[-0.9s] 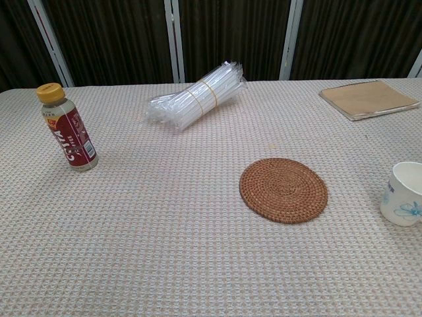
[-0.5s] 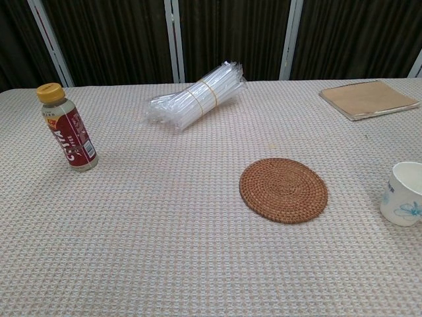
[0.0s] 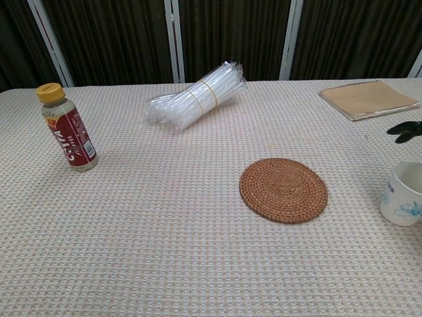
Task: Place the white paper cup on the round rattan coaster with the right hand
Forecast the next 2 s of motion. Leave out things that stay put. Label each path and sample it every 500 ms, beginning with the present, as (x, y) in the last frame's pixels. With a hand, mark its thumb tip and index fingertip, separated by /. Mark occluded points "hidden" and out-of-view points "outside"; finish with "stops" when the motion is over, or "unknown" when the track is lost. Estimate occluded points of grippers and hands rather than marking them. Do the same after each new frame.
white paper cup: (406, 193) (404, 195) (354, 170) (309, 159) (287, 163)
right robot hand: (421, 182)/(387, 133) (404, 199)/(371, 160) (350, 174)/(320, 137) (304, 163)/(277, 126) (282, 169)/(256, 130)

